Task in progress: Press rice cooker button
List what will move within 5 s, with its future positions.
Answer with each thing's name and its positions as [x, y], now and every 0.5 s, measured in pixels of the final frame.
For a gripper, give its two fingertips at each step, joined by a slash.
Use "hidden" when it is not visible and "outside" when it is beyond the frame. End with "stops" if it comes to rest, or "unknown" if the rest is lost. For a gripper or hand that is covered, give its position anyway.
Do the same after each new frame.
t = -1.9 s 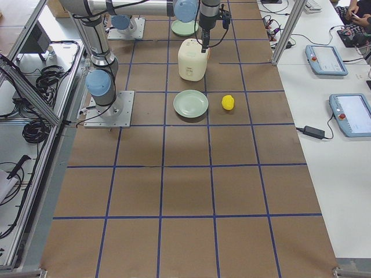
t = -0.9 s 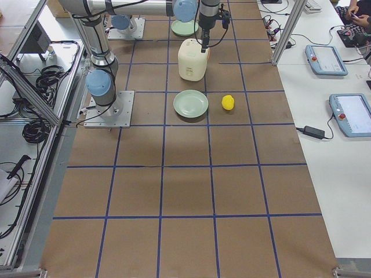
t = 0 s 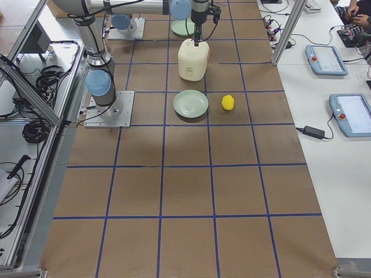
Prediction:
robot's right gripper: [197, 34]/[196, 46] [197, 41]/[196, 50] [194, 47]/[194, 49] [194, 46]/[194, 47] [197, 43]/[197, 44] [207, 38]/[207, 45] [209, 39]/[209, 51] [205, 39]/[205, 50] [200, 35]/[199, 46] [194, 43]/[194, 49] [190, 47]/[190, 48]

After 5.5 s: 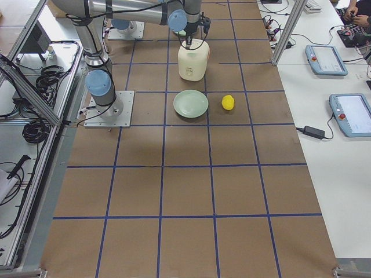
cream rice cooker lid: [194, 48] [194, 48] [194, 48] [194, 48] [194, 48] [194, 48] [194, 48] [194, 48] [194, 45] [194, 41] [195, 37]
robot's right gripper: [188, 49]/[188, 49] [188, 51]/[188, 52] [190, 52]/[190, 52] [190, 52]/[190, 53] [190, 52]/[190, 53] [190, 53]/[190, 54] [189, 54]/[189, 54] [189, 54]/[189, 55] [189, 54]/[189, 54] [196, 46]/[196, 48] [206, 40]/[206, 47]

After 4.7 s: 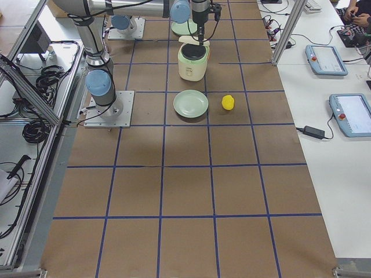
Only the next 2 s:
cream rice cooker lid: [194, 40] [196, 35] [197, 30] stops
robot's right gripper: [201, 40]/[201, 45] [208, 41]/[208, 50] [206, 39]/[206, 51] [200, 38]/[200, 49] [199, 38]/[200, 50]

